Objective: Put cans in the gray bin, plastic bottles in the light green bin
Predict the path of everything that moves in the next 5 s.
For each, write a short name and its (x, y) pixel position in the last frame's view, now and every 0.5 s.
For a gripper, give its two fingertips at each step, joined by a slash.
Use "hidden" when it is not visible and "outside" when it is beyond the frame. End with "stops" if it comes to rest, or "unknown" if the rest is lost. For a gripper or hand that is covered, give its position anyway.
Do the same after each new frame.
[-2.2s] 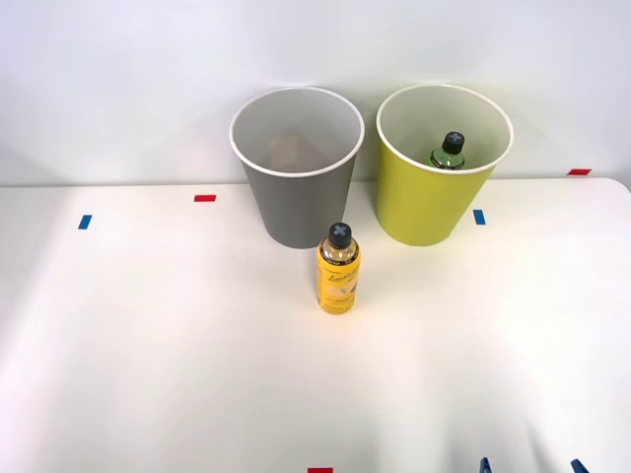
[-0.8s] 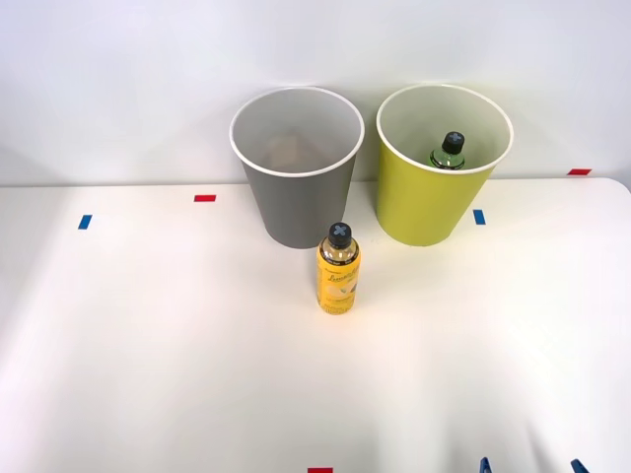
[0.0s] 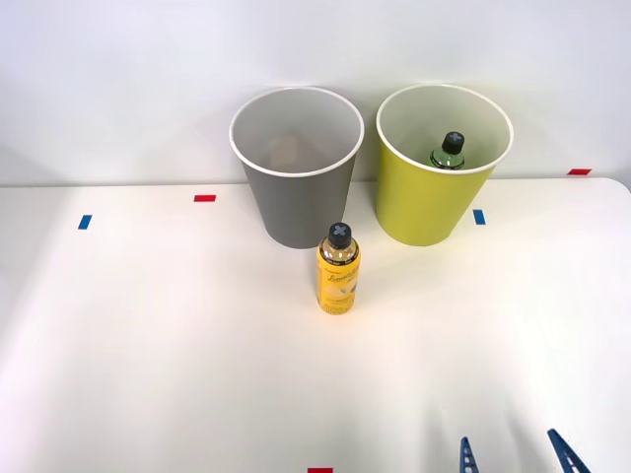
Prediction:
yellow plastic bottle: (338, 271) (338, 271) (338, 271) (338, 271) (338, 271) (338, 271) (339, 271) (342, 269) (345, 268) (365, 248) (397, 178)
robot's right gripper: (466, 443)/(546, 434) (434, 442)/(509, 416) (409, 421)/(482, 392) (361, 353)/(427, 326) (328, 304)/(390, 279) (302, 279)/(360, 254) (297, 265)/(350, 241) (319, 253)/(331, 248) (329, 247)/(341, 242) (346, 230)/(360, 226) (368, 170)/(383, 168)

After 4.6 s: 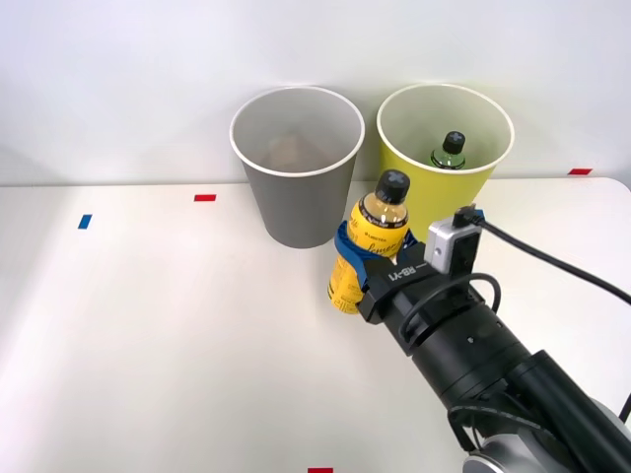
yellow plastic bottle: (369, 244) (403, 161) (430, 86) (436, 47) (438, 41) (433, 42) hidden hidden hidden hidden hidden
green plastic bottle: (441, 176) hidden hidden (441, 176) (441, 176) (442, 177) (448, 177) (455, 177) stops
robot's right gripper: (351, 218)/(364, 215) (383, 139)/(397, 137) (416, 49)/(430, 49) (427, 8)/(440, 9) (428, 12)/(441, 13) (410, 15)/(453, 14) (400, 31)/(467, 26) (430, 100)/(499, 98) (464, 148)/(540, 143) (474, 238)/(550, 231) (480, 276)/(556, 272)

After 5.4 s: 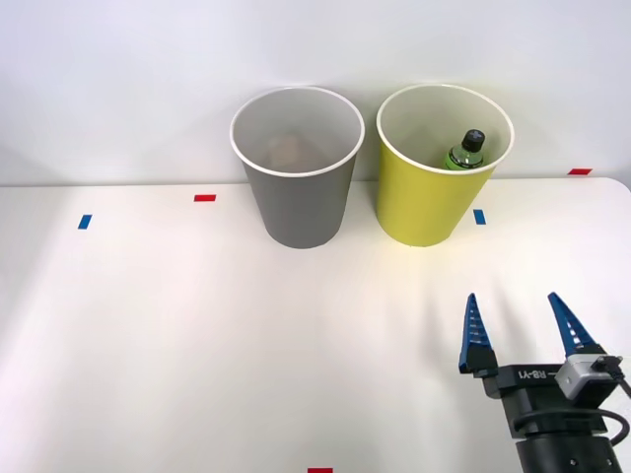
robot's right gripper: (475, 299)/(550, 299) (473, 318)/(547, 316) (452, 317)/(521, 316) (446, 365)/(519, 358) (458, 397)/(530, 396) (467, 431)/(543, 431) (470, 448)/(549, 449) (463, 449)/(543, 448) stops

